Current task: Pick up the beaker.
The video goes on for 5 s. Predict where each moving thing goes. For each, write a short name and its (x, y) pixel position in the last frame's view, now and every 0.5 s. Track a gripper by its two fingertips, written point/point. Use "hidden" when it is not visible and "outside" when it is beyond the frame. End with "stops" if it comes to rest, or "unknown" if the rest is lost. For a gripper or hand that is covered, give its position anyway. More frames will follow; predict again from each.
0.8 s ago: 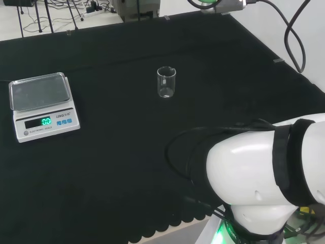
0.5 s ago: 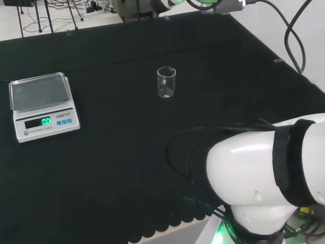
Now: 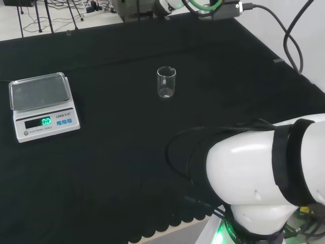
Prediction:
robot gripper: (157, 15)/(196, 12) (160, 26)/(199, 23) (160, 39)/(197, 37) (161, 44)/(197, 43) (157, 62)/(192, 60) (157, 70)/(191, 69) (158, 77)/(192, 75) (158, 83)/(189, 80) (164, 87)/(177, 85) (164, 86)/(176, 84) (164, 85)/(175, 83)

